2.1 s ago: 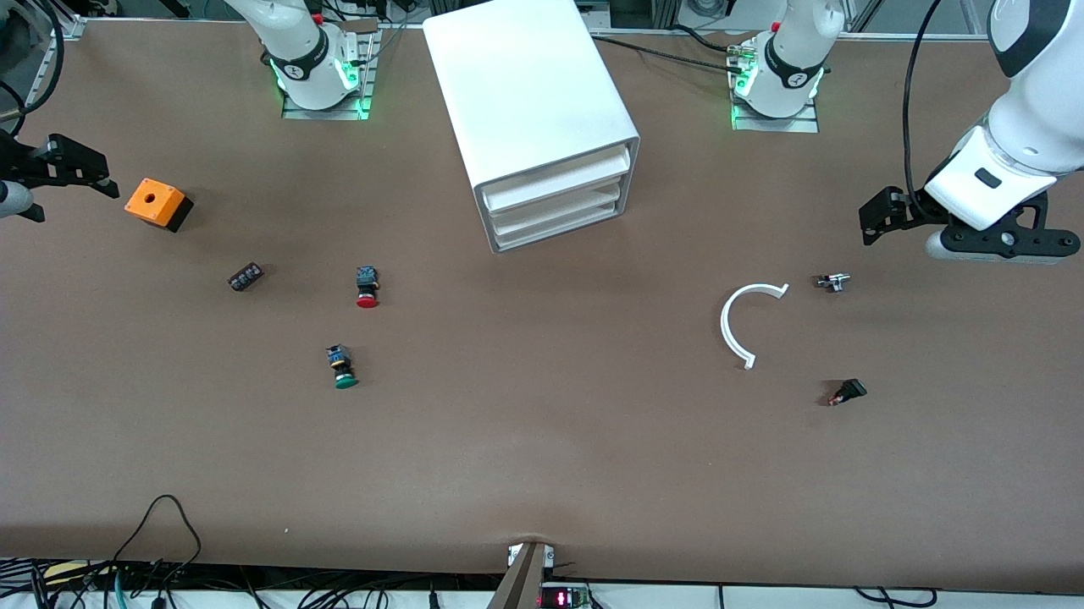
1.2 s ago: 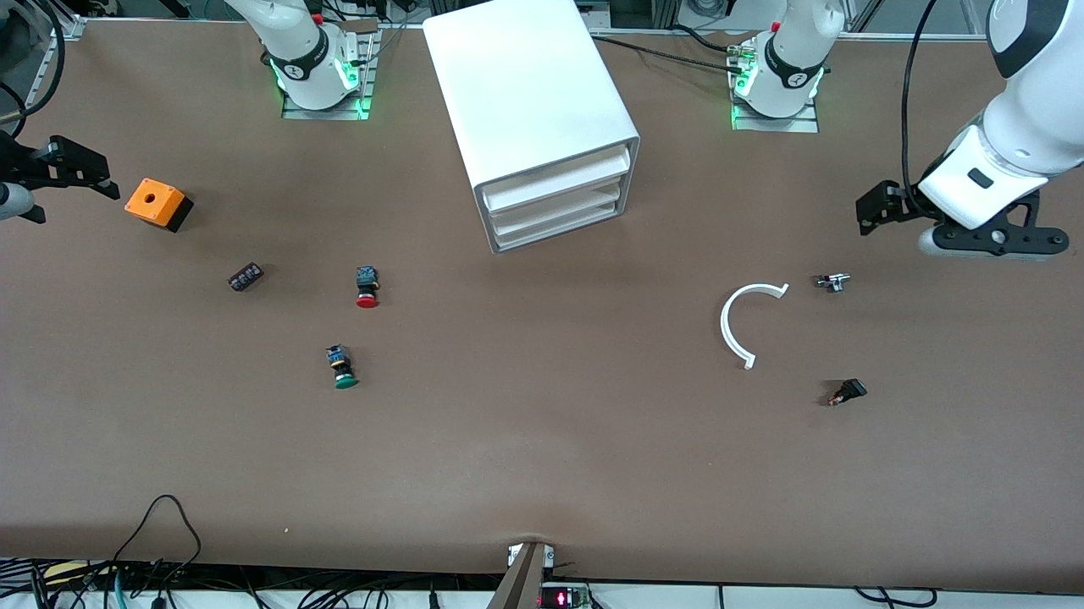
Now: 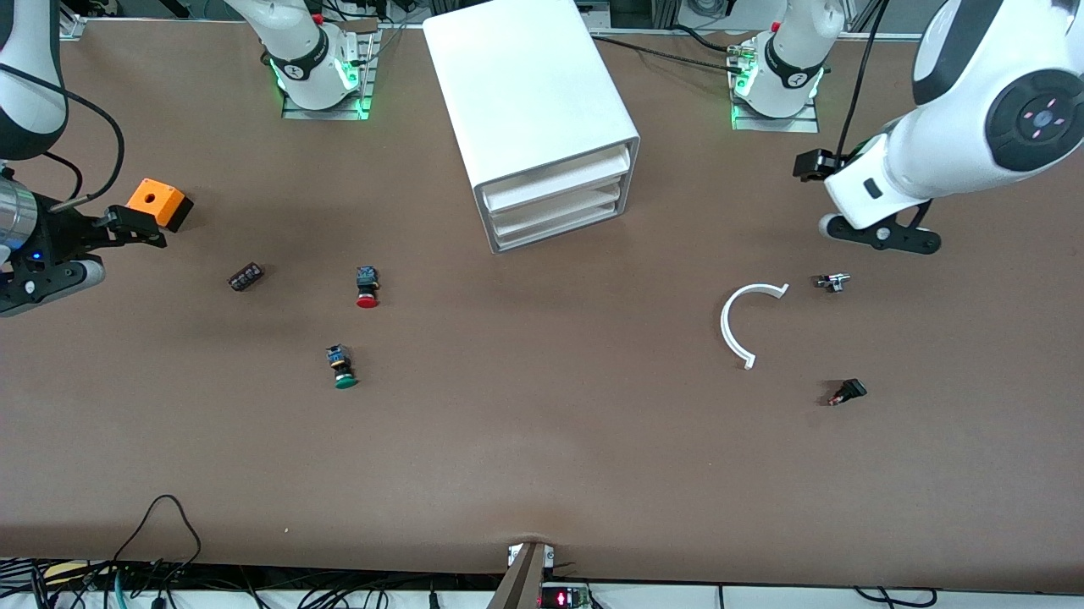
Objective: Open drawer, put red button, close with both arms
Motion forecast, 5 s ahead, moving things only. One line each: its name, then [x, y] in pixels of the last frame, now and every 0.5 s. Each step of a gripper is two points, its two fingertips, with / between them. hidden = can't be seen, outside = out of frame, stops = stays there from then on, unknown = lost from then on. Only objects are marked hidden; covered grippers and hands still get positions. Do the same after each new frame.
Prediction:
robot's left gripper: [806, 176]/[869, 187] [739, 168]/[791, 185] [685, 193]/[725, 210] [665, 226]/[697, 250] [651, 243]/[674, 268] [593, 252]/[601, 279] [560, 221]/[560, 241] [550, 201]/[551, 215] [543, 189]/[545, 199] stops
robot's right gripper: [102, 263]/[160, 242] [126, 297]/[181, 276] [170, 321]/[224, 299] [237, 323]/[288, 306] [304, 317]/[352, 304] [322, 306]/[366, 298] [335, 294]/[378, 286] [347, 286]/[389, 276] [347, 288]/[388, 277] [342, 291]/[383, 280] [340, 292]/[381, 282]

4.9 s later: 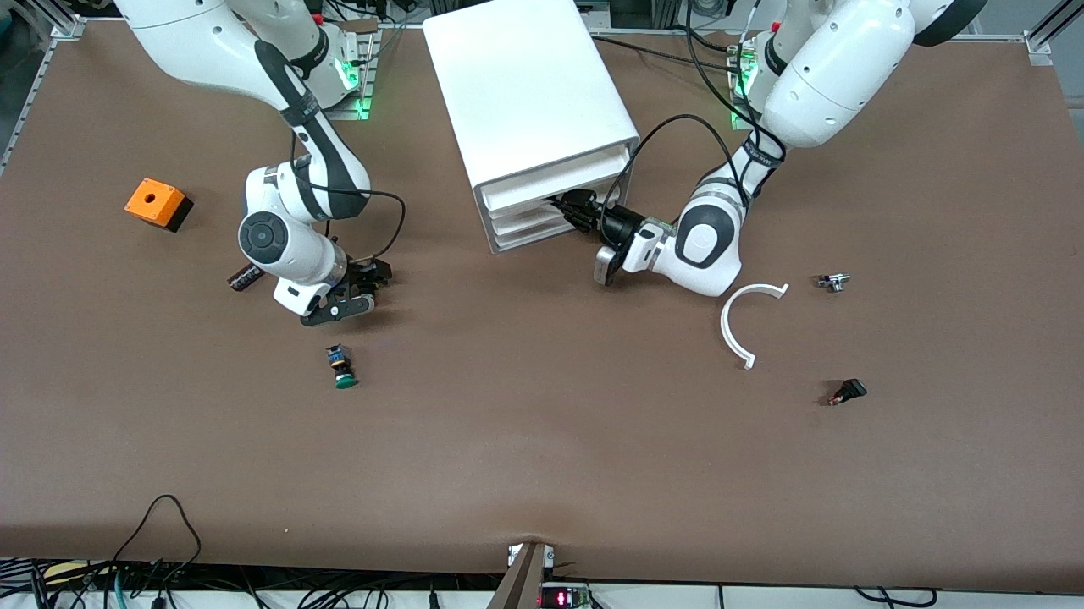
red push button: [366, 286] [366, 286] [365, 287] [358, 292] [346, 309] [346, 320] [358, 322] [371, 323] [423, 294] [484, 267] [519, 252]
white drawer: [540, 151] [551, 178] [560, 201] [563, 207] stops
robot's left gripper: [544, 194]/[544, 197] [557, 222]/[558, 225] [566, 252]/[567, 256] [574, 260]/[578, 277] [589, 270]/[606, 292] [635, 287]/[670, 310] [738, 297]/[794, 321] [819, 267]/[887, 288] [848, 278]/[918, 294] [848, 278]/[918, 294] [860, 280]/[931, 295]
robot's right gripper: [340, 292]/[380, 281] [345, 292]/[378, 284] [354, 292]/[372, 287] [352, 301]/[370, 296] [343, 313]/[362, 307] [317, 334]/[338, 327] [317, 348]/[339, 337] [366, 333]/[385, 316] [421, 301]/[436, 281] [476, 278]/[486, 257] [521, 261]/[526, 240]

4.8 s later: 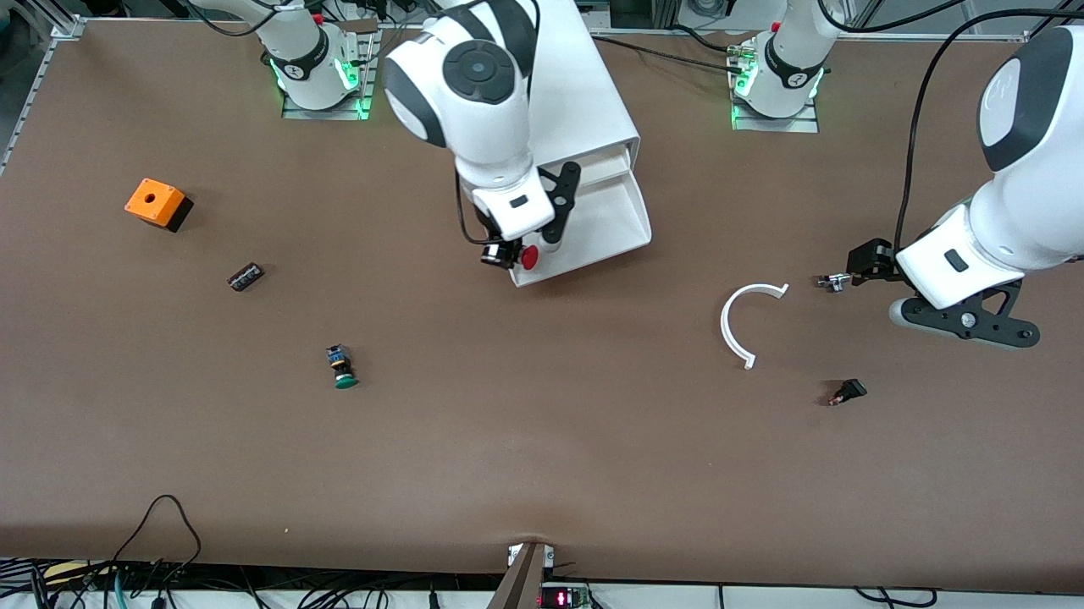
red push button: [513, 255] [529, 245] [544, 236] [553, 236] [559, 240] [564, 239] stops
robot's left gripper: [857, 280]/[928, 295] [881, 284]/[953, 296] [876, 283]/[947, 296] [878, 283]/[949, 295] [866, 281]/[936, 295] stops
robot's right gripper: [507, 266]/[514, 245] [535, 258]/[536, 237] [546, 247]/[542, 228] [554, 250]/[550, 231] [558, 249]/[554, 230] [562, 250]/[557, 231] [561, 251]/[556, 232] [562, 252]/[558, 234] [565, 253]/[560, 235] [570, 261]/[563, 229] [573, 265]/[564, 223]

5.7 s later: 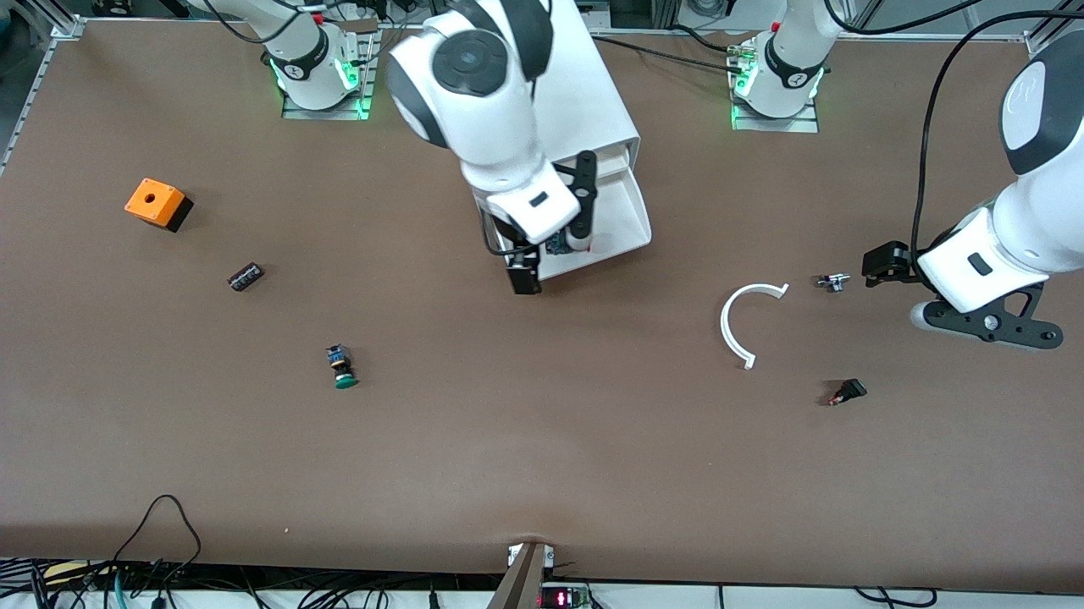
red push button: [567, 242] [567, 242] [567, 242] [567, 242] [567, 242] [565, 237] [559, 222] [553, 208] [548, 195] stops
white drawer: [564, 210] [564, 210] [564, 210] [564, 210] [564, 210] [562, 205] [555, 190] [549, 174] [543, 158] stops
robot's left gripper: [871, 281]/[941, 295] [869, 273]/[939, 287] [817, 259]/[882, 274] [693, 309]/[749, 310] [601, 306]/[651, 297] [572, 298]/[619, 287] [554, 270]/[601, 262] [544, 241]/[589, 230] [546, 220]/[591, 211] [550, 235]/[596, 226] [632, 269]/[687, 267]
robot's right gripper: [533, 291]/[541, 239] [470, 288]/[492, 231] [335, 305]/[393, 260] [213, 320]/[278, 301] [128, 305]/[191, 300] [84, 283]/[151, 281] [82, 284]/[150, 278] [26, 256]/[96, 253] [26, 242]/[96, 233] [26, 225]/[97, 212] [37, 214]/[108, 201]

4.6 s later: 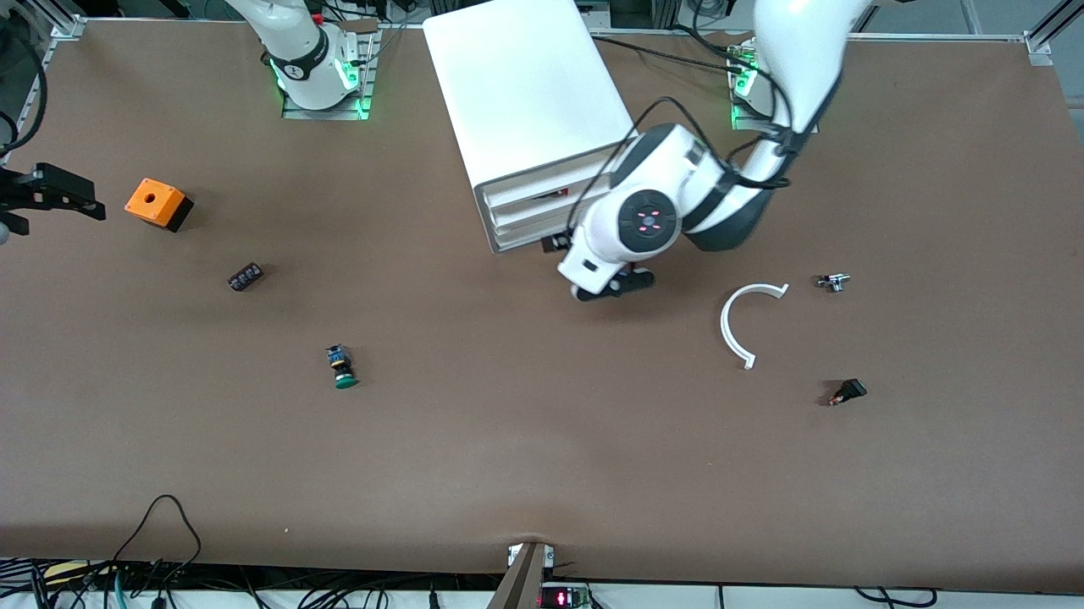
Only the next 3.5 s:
robot's left gripper: [554, 241]/[601, 231] [643, 270]/[699, 270] [766, 295]/[830, 304] [856, 289]/[926, 297] [885, 243]/[955, 254] [892, 240]/[959, 246] [881, 239]/[949, 246] [871, 235]/[940, 244]
robot's right gripper: [29, 226]/[100, 213] [36, 213]/[107, 201] [54, 217]/[121, 203] [59, 218]/[126, 204] [57, 219]/[124, 203] stops

